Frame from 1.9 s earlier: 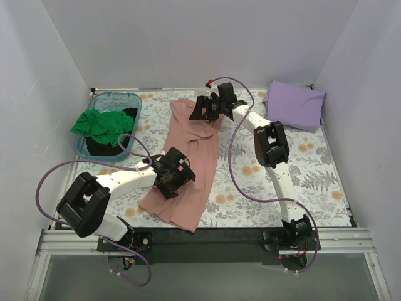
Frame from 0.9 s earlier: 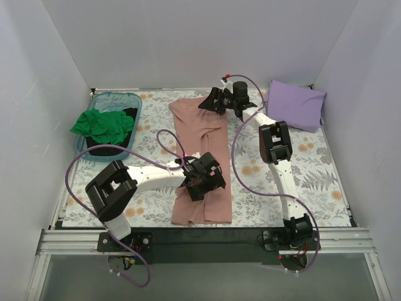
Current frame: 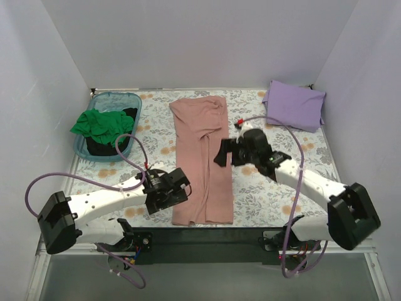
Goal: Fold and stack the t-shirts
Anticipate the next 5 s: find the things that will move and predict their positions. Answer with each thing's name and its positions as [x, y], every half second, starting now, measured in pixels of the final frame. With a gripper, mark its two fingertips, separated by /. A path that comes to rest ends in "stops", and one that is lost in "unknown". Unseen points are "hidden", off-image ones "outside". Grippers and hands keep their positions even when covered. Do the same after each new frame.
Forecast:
pink t-shirt with pixel graphic: [202, 159] [202, 159] [202, 159] [203, 161] [202, 159] [201, 155] [201, 145] [200, 140] stops
robot's left gripper: [159, 209]/[182, 200] [164, 223]/[178, 217] [177, 222]/[178, 222] [177, 225]/[179, 225] [175, 230]/[176, 230] [184, 200]/[185, 199] [180, 161]/[181, 160] [177, 144]/[178, 143] [169, 143]/[183, 133] [161, 177]/[177, 164] [172, 185]/[179, 179]
robot's right gripper: [215, 159]/[232, 157] [222, 210]/[240, 208] [223, 219]/[234, 218] [235, 223]/[235, 223] [236, 225]/[236, 225] [226, 194]/[226, 194] [225, 153]/[225, 153] [226, 141]/[226, 141] [218, 137]/[232, 136] [227, 173]/[244, 172] [227, 176]/[233, 177]

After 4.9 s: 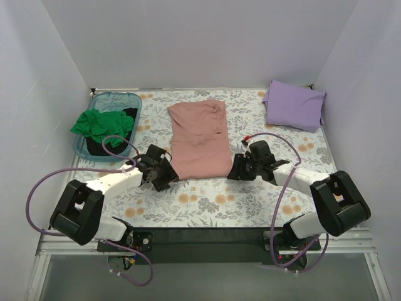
pink t-shirt with pixel graphic: [200, 140] [202, 143] [207, 157] [210, 162] [211, 161] [212, 161] [212, 161] [213, 152] [215, 143] [215, 136] [214, 135]
robot's left gripper: [170, 186]/[178, 179] [177, 183]/[177, 182] [178, 209]/[179, 208] [181, 212]/[182, 211] [173, 202]/[182, 196] [169, 199]/[175, 194] [177, 196]/[178, 195] [186, 163]/[187, 163] [186, 125]/[186, 124] [184, 119]/[187, 116] [171, 123]/[185, 110]
robot's right gripper: [228, 177]/[235, 177] [227, 177]/[227, 177] [231, 204]/[231, 204] [234, 211]/[234, 211] [233, 197]/[233, 197] [235, 200]/[235, 200] [237, 195]/[237, 195] [241, 165]/[241, 165] [250, 126]/[250, 126] [245, 120]/[246, 120] [238, 117]/[255, 118]

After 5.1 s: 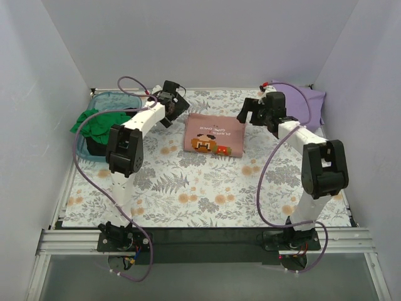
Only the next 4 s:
pink t-shirt with pixel graphic: [214, 135] [214, 135] [214, 135] [213, 134] [234, 120] [268, 95] [279, 88] [292, 94] [297, 103]
robot's left gripper: [171, 123]/[185, 110] [152, 149]/[168, 134] [146, 163]/[161, 146] [144, 165]/[158, 148] [139, 166]/[155, 148] [138, 165]/[153, 147] [137, 165]/[152, 147] stops
robot's right gripper: [238, 117]/[255, 118] [240, 127]/[256, 129] [231, 138]/[245, 139] [232, 136]/[233, 136] [253, 111]/[254, 111] [283, 82]/[284, 82] [292, 69]/[294, 69] [312, 81]/[314, 81] [309, 103]/[327, 102]

